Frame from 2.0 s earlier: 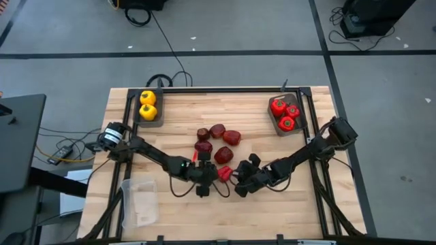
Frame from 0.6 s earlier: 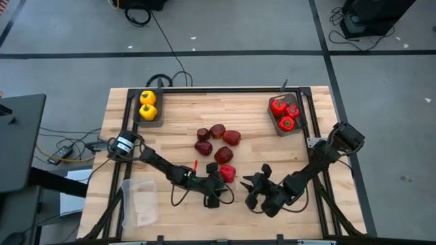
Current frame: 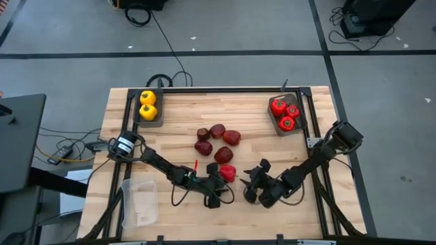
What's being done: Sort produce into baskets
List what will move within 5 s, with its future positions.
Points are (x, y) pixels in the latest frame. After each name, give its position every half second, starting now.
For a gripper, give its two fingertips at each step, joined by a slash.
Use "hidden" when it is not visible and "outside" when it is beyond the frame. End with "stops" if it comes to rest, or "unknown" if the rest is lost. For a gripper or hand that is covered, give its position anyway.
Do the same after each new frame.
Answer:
red bell pepper: (227, 174) (227, 174) (227, 172) (227, 171) (228, 171) (251, 154) (279, 108) (285, 111) stops
robot's left gripper: (228, 183)/(229, 190) (228, 182)/(229, 189) (229, 180)/(229, 187) (229, 180)/(229, 187) (229, 180)/(229, 187) (227, 179)/(227, 186) (228, 175)/(229, 182) (228, 172)/(229, 179) (228, 168)/(229, 174) stops
robot's right gripper: (240, 180)/(244, 172) (238, 177)/(240, 171) (237, 176)/(238, 172) (236, 174)/(237, 171) (236, 175)/(236, 175) (258, 159)/(258, 159) (289, 125)/(289, 125) (293, 114)/(293, 114) (289, 109)/(289, 109) (286, 112)/(286, 112) (289, 110)/(291, 108)

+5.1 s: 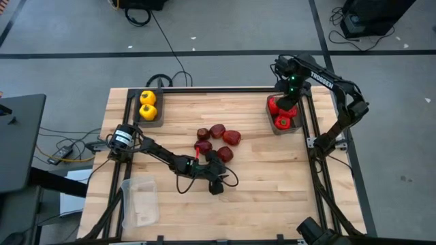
small dark maroon fruit: (203, 135) (203, 135) (203, 135) (203, 135) (203, 135) (203, 135) (203, 135) (205, 133) (210, 127) (212, 125) (205, 129)
robot's left gripper: (227, 169)/(229, 175) (228, 169)/(229, 175) (215, 159)/(217, 166) (205, 138)/(208, 147) (206, 130)/(208, 146) (201, 119)/(207, 132) (202, 124)/(207, 137) (205, 127)/(210, 137) (213, 116)/(217, 124) (207, 116)/(207, 125) (205, 122)/(204, 131)
robot's right gripper: (289, 110)/(292, 107) (287, 98)/(291, 95) (275, 93)/(279, 89) (247, 128)/(249, 124) (237, 143)/(238, 138) (232, 139)/(234, 134) (230, 136)/(232, 130) (230, 134)/(232, 128) (227, 139)/(229, 134) (227, 137)/(228, 127) (213, 143)/(214, 124)

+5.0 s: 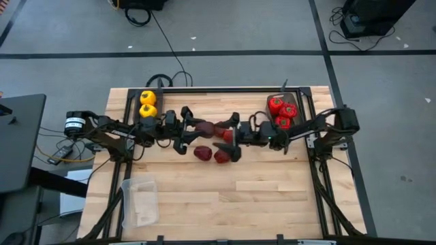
small dark maroon fruit: (205, 129) (206, 133) (208, 137) (220, 134) (224, 137) (227, 144) (222, 147) (204, 153) hidden hidden hidden
dark purple-red fruit: (203, 153) (203, 153) (203, 153) (203, 153) (203, 153) hidden (203, 153) (195, 150) stops
robot's left gripper: (205, 122)/(204, 131) (208, 126)/(206, 136) (211, 131)/(209, 145) (212, 133)/(213, 150) (215, 132)/(216, 149) (225, 138)/(224, 156) (219, 137)/(221, 153) (197, 151)/(199, 166) (188, 164)/(191, 179) (196, 165)/(199, 180) (196, 165)/(198, 180)
robot's right gripper: (213, 143)/(214, 124) (205, 139)/(206, 126) (207, 143)/(208, 132) (220, 140)/(222, 130) (224, 146)/(224, 135) (228, 152)/(226, 140) (220, 150)/(222, 139) (204, 165)/(204, 153) (205, 176)/(203, 163) (211, 179)/(208, 164) (212, 179)/(210, 163)

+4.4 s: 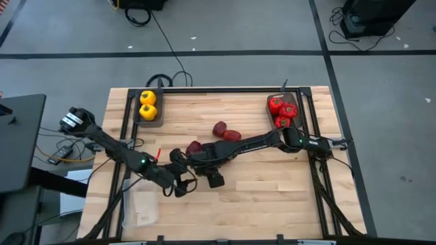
robot's left gripper: (195, 165)/(198, 179) (196, 165)/(199, 180) (195, 165)/(198, 180) (210, 168)/(209, 183) (224, 171)/(219, 185) (224, 161)/(221, 175) (227, 146)/(225, 160) (233, 130)/(231, 144) (236, 129)/(233, 145) (236, 131)/(233, 146) (238, 129)/(238, 143)
robot's right gripper: (211, 179)/(208, 164) (211, 180)/(208, 163) (213, 175)/(212, 163) (224, 171)/(225, 157) (238, 176)/(242, 163) (241, 179)/(245, 166) (245, 171)/(250, 159) (250, 173)/(257, 162) stops

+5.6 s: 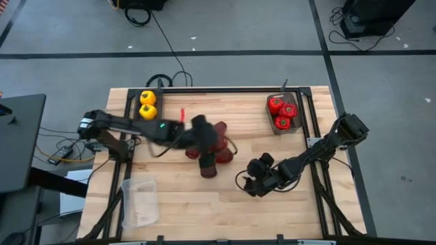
red apple: (217, 143) (185, 174) (156, 186) (144, 187) (156, 189) (168, 191) (170, 191) (171, 190) (172, 188) (175, 187) (177, 187)
clear plastic container: (140, 202) (140, 202) (140, 202) (139, 202) (145, 203) (152, 203) (153, 203) (154, 203) (155, 202) (157, 201) (160, 200)
robot's left gripper: (217, 133)/(220, 150) (184, 164)/(192, 180) (155, 179)/(162, 194) (138, 179)/(148, 192) (156, 182)/(166, 194) (165, 184)/(174, 197) (166, 182)/(174, 197) (168, 182)/(177, 196) (169, 181)/(178, 195) stops
robot's right gripper: (244, 177)/(251, 166) (238, 183)/(242, 171) (236, 182)/(240, 170) (233, 180)/(237, 168) (232, 181)/(236, 169) (231, 186)/(234, 173) (201, 185)/(200, 175) (178, 188)/(176, 180) (175, 185)/(175, 178) (176, 183)/(175, 180) (175, 183)/(175, 182)

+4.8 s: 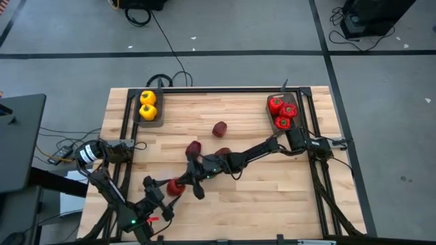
dark purple-red fruit: (193, 150) (193, 150) (193, 150) (193, 150) (193, 150) (193, 150) (193, 150) (192, 150) (192, 149) (198, 149) (203, 161)
clear plastic container: (158, 201) (162, 199) (164, 196) (167, 194) stops
robot's left gripper: (172, 180)/(181, 195) (167, 179)/(179, 196) (167, 180)/(179, 197) (170, 177)/(181, 192) (172, 152)/(182, 164) (178, 137)/(186, 149) (185, 130)/(194, 144) (187, 140)/(197, 152) (188, 145)/(197, 157) (192, 144)/(200, 155) (206, 159)/(214, 166)
robot's right gripper: (176, 182)/(175, 181) (176, 187)/(176, 187) (178, 185)/(178, 184) (179, 187)/(177, 179) (194, 166)/(193, 157) (208, 153)/(208, 145) (213, 149)/(213, 141) (220, 142)/(221, 134) (221, 144)/(221, 137) (218, 152)/(218, 144) (226, 156)/(228, 147)

